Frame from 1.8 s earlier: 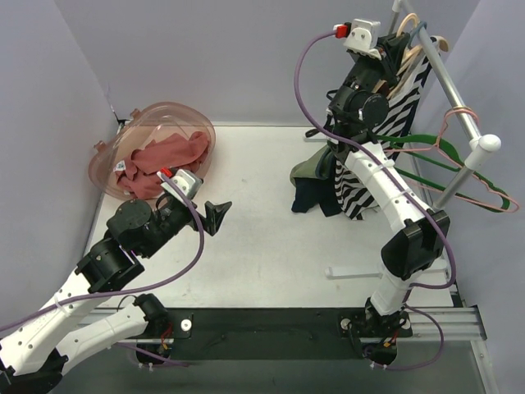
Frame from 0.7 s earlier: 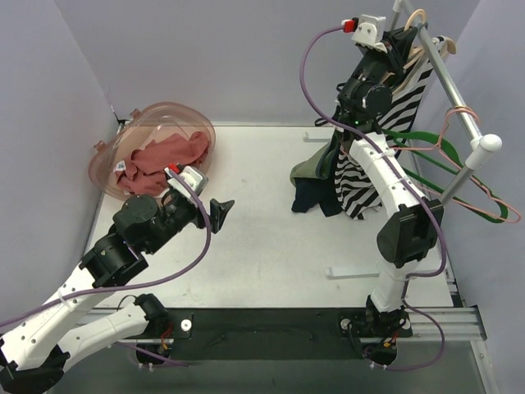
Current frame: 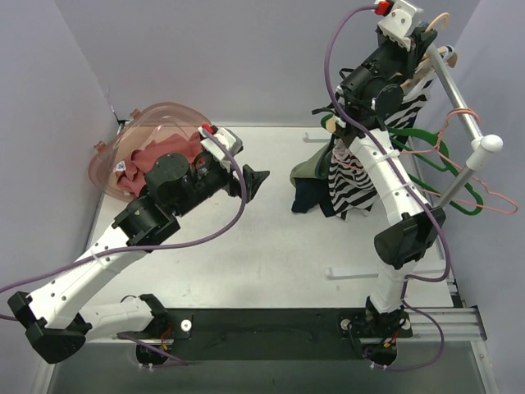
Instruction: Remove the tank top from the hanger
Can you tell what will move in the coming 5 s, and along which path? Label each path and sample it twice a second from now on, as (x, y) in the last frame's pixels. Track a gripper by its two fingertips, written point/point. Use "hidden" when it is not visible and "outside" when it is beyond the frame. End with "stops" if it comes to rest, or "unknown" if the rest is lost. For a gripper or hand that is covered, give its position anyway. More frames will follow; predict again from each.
black-and-white striped tank top: (369, 143) (366, 148) (369, 151) (368, 152) (371, 152) (371, 151) (372, 149) (369, 146) (366, 148) (358, 151) (331, 154)
peach plastic hanger: (394, 84) (387, 90) (392, 100) (392, 102) (397, 102) (398, 101) (399, 97) (393, 89) (380, 95) (366, 100) (326, 105)
navy tank top with maroon trim: (357, 156) (357, 156) (357, 156) (357, 156) (357, 156) (357, 156) (357, 156) (357, 156) (357, 156) (361, 148) (372, 137)
left gripper: (270, 172)/(251, 170) (302, 143)/(283, 141) (319, 160)/(308, 132) (330, 156)/(324, 149) (332, 157)/(328, 152) (335, 158)/(331, 153) (337, 162)/(333, 157) (339, 165)/(335, 159) (334, 176)/(329, 158) (304, 184)/(292, 160) (274, 183)/(258, 157)
right gripper: (436, 32)/(430, 29) (418, 51)/(411, 47) (434, 61)/(428, 57) (431, 64)/(425, 60) (436, 66)/(430, 61) (435, 63)/(429, 59) (434, 58)/(427, 54) (429, 54)/(422, 50) (415, 57)/(409, 53) (397, 59)/(390, 56) (342, 59)/(335, 57)

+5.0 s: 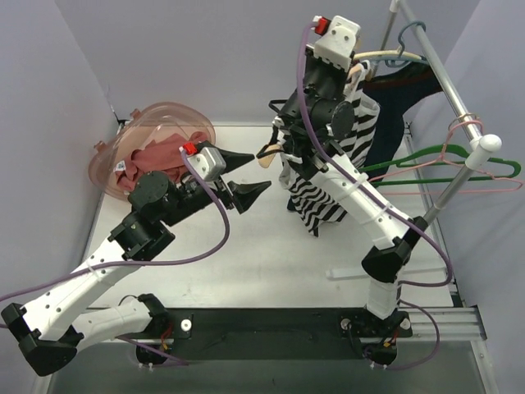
black-and-white striped tank top: (328, 154) (309, 162) (300, 170) (294, 190) (296, 199) (293, 202) (290, 202) (285, 202) (280, 197) (273, 180) (255, 172)
peach plastic hanger: (322, 105) (300, 113) (292, 122) (294, 145) (295, 150) (291, 151) (286, 150) (281, 149) (277, 140) (274, 119) (262, 108)
navy tank top with maroon trim: (373, 135) (380, 138) (379, 138) (379, 143) (381, 155) (379, 158) stops
blue plastic hanger: (395, 62) (395, 66) (393, 67) (392, 76) (410, 97) (407, 100) stops
left gripper: (272, 183)/(255, 157) (256, 174)/(237, 153) (248, 175)/(241, 165) (244, 190)/(236, 178) (239, 200)/(230, 187) (234, 201)/(224, 189) (230, 202)/(220, 190) (225, 202)/(216, 190) (217, 206)/(200, 186) (211, 213)/(185, 183) (212, 206)/(183, 181)
right gripper: (336, 59)/(330, 57) (312, 70)/(306, 68) (298, 88)/(291, 86) (297, 115)/(291, 114) (299, 126)/(294, 121) (293, 131)/(289, 126) (287, 131)/(283, 126) (282, 127)/(278, 122) (280, 115)/(275, 111) (282, 90)/(277, 85) (276, 80)/(271, 75)

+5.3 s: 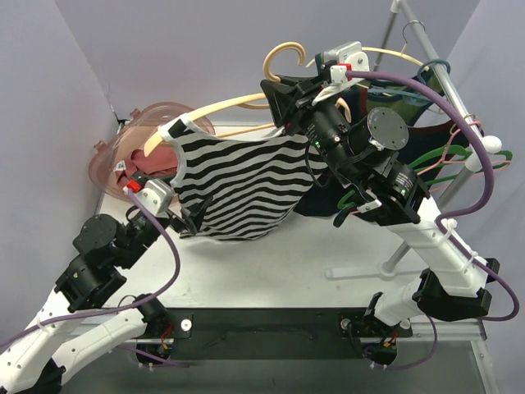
black-and-white striped tank top: (242, 176) (238, 182) (234, 188) (240, 195) (244, 196) (238, 193) (238, 193) (235, 198) (209, 232) (192, 208) (175, 173)
peach plastic hanger: (250, 111) (252, 107) (254, 104) (241, 92) (228, 83) (232, 90) (232, 83) (214, 53) (231, 71) (258, 162) (277, 243)
left gripper: (212, 197)/(180, 176) (193, 201)/(172, 187) (173, 205)/(164, 198) (178, 210)/(173, 206) (191, 214)/(185, 211) (187, 213)/(181, 209) (181, 213)/(176, 209) (190, 218)/(187, 213) (188, 211)/(184, 206) (173, 171)/(168, 167) (156, 121)/(151, 117)
right gripper: (267, 85)/(261, 80) (277, 84)/(271, 79) (287, 83)/(282, 78) (282, 75)/(277, 70) (273, 68)/(268, 62) (271, 71)/(266, 65) (266, 64)/(261, 59) (260, 42)/(255, 36) (271, 54)/(267, 48) (292, 133)/(294, 125) (300, 205)/(303, 198)

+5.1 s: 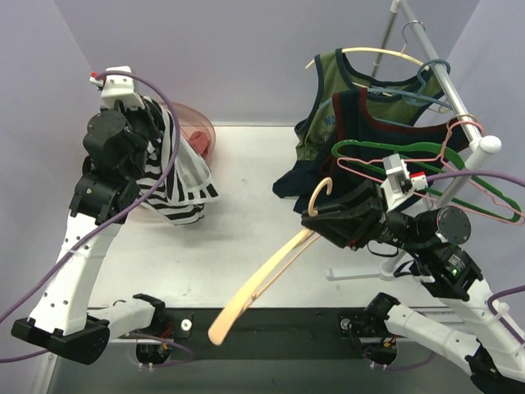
black-and-white striped tank top: (171, 164) (148, 136) (149, 152) (153, 161) (151, 161) stops
peach plastic hanger: (281, 261) (283, 279) (278, 276) (269, 267) (267, 259) (273, 235) (271, 205) (270, 191) (269, 175) (279, 163) (285, 165)
left gripper: (152, 108)/(147, 105) (111, 60)/(106, 56) (142, 103)/(137, 100) (166, 124)/(158, 121) (148, 95)/(131, 98) (200, 169)/(184, 161) (215, 205)/(206, 188) (217, 209)/(213, 201) (214, 197)/(210, 189) (223, 183)/(219, 175) (224, 184)/(219, 176)
right gripper: (301, 222)/(304, 214) (305, 235)/(307, 227) (298, 232)/(300, 224) (290, 227)/(292, 219) (284, 222)/(287, 215) (274, 207)/(279, 201) (268, 180)/(272, 174) (268, 174)/(274, 172) (272, 199)/(296, 220) (283, 242)/(310, 258) (288, 271)/(317, 284)

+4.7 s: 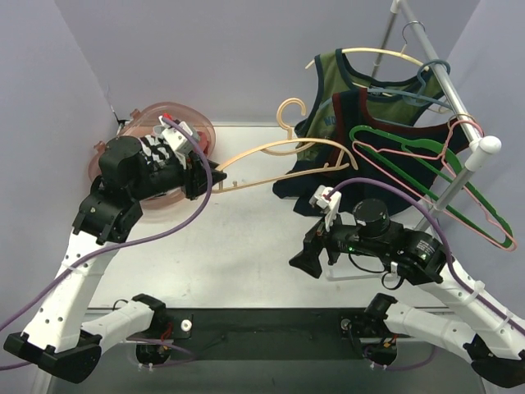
peach plastic hanger: (284, 158) (286, 172) (285, 156) (284, 140) (291, 138) (299, 137) (312, 134) (362, 122) (417, 120) (429, 135) (426, 135)
left gripper: (227, 176)/(223, 168) (221, 193)/(216, 184) (216, 178)/(211, 169) (212, 164)/(206, 154) (220, 159)/(215, 149) (229, 154)/(224, 144) (244, 147)/(240, 138) (296, 135)/(292, 125) (348, 132)/(345, 125) (355, 146)/(352, 139) (340, 124)/(332, 109)
right gripper: (289, 263)/(317, 277) (288, 280)/(316, 291) (286, 282)/(315, 292) (285, 283)/(313, 293) (284, 284)/(312, 294) (282, 285)/(311, 294) (281, 287)/(310, 295) (282, 289)/(312, 297) (285, 292)/(316, 300) stops

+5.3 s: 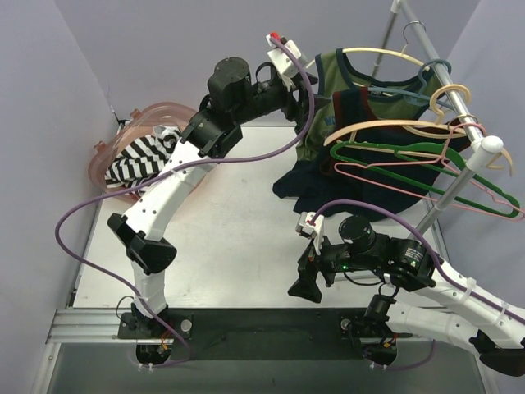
peach plastic hanger: (425, 137) (422, 134) (422, 135) (420, 136) (421, 137) (421, 139) (419, 141) (421, 140) (420, 140) (416, 141) (413, 140)
navy tank top with maroon trim: (374, 160) (374, 160) (374, 161) (374, 162) (374, 163) (374, 163) (374, 163) (375, 160) (375, 155) (369, 146) (364, 140)
blue plastic hanger: (410, 102) (410, 102) (409, 103) (409, 104) (410, 105) (412, 105) (411, 104) (413, 101) (414, 95) (410, 82) (405, 73)
left gripper: (331, 100)/(318, 80) (321, 103)/(316, 89) (325, 111)/(320, 101) (332, 120)/(327, 111) (341, 120)/(336, 111) (346, 120)/(342, 110) (346, 120)/(342, 111) (350, 118)/(345, 109) (353, 105)/(348, 97) (351, 91)/(346, 83) (347, 85)/(342, 75)

